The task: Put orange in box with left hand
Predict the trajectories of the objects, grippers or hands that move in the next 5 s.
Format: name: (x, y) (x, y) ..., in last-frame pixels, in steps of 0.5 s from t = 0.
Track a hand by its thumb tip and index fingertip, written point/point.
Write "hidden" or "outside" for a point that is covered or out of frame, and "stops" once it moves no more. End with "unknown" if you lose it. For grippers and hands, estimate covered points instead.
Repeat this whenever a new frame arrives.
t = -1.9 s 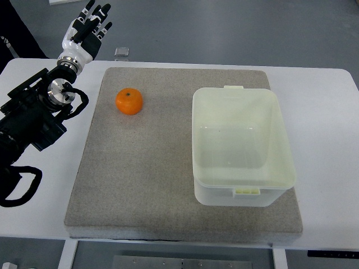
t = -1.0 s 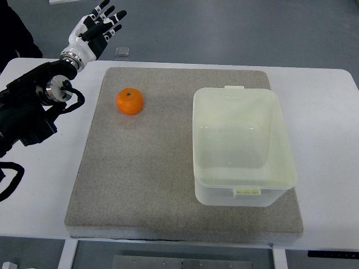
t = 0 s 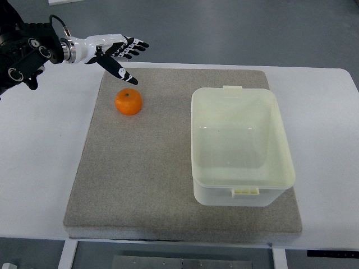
orange: (129, 101) (129, 101) (129, 101) (129, 101) (129, 101) (129, 101) (127, 103) (124, 98) (127, 79) (136, 43) (147, 14)
left robot hand: (136, 83)/(148, 45) (122, 94)/(148, 61) (114, 105)/(146, 77) (117, 115)/(149, 89) (117, 118)/(150, 93) (117, 118)/(149, 95) (119, 118)/(144, 101) (119, 112)/(139, 97) (125, 93)/(143, 75) (138, 57)/(150, 33) (150, 24)/(159, 6)

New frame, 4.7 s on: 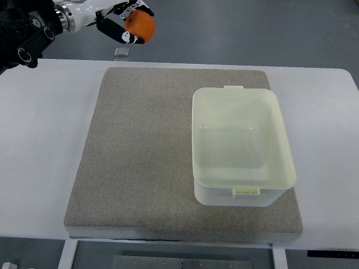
orange: (140, 27) (151, 7) (194, 36) (238, 74) (244, 101) (247, 110) (239, 115) (222, 129) (249, 142) (245, 149) (240, 149)
left robot hand: (143, 41)/(153, 15) (155, 14)/(162, 0) (194, 47)/(208, 19) (236, 88)/(257, 59) (241, 118)/(263, 91) (244, 127)/(268, 101) (245, 125)/(271, 95) (238, 117)/(266, 82) (196, 72)/(211, 35) (158, 47)/(161, 10) (131, 30)/(124, 3)

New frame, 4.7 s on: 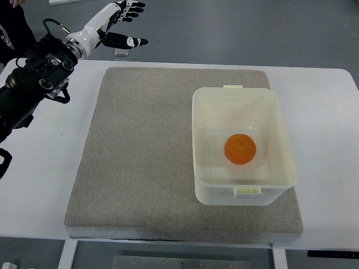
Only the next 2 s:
left robot hand: (146, 42)/(144, 4) (122, 23)/(112, 2) (100, 7)/(85, 0) (96, 6)/(80, 0) (91, 7)/(74, 0)

